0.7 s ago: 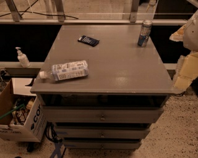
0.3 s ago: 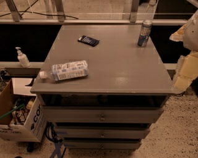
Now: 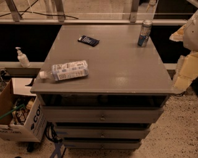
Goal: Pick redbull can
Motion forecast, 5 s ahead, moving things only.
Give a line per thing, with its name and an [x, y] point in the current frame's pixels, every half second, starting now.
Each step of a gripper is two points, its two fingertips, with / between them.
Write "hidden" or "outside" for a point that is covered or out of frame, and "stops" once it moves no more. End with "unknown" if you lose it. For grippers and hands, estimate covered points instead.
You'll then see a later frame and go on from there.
robot gripper: [177, 91]/[171, 38] [171, 92]/[171, 44] [167, 90]/[171, 43] [164, 85]/[171, 40] [159, 80]/[171, 39] [154, 75]/[171, 39] [149, 70]/[169, 41] [142, 67]/[161, 44] [139, 65]/[159, 45] [138, 64]/[158, 45] [134, 60]/[157, 43]

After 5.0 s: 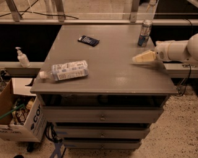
silver and blue Red Bull can: [145, 33] [145, 33] [145, 33] [144, 33] [144, 32] [144, 30] [147, 24] [151, 17] [152, 13] [151, 11] [152, 9]
robot gripper: [134, 60]/[157, 43] [131, 53]/[154, 39] [130, 43]/[154, 31] [132, 36]/[144, 29] [134, 31]/[142, 28] [136, 29]/[142, 26] [138, 23]/[144, 20] [141, 15]/[148, 12] [141, 11]/[148, 8] [141, 8]/[148, 5] [141, 7]/[148, 4]

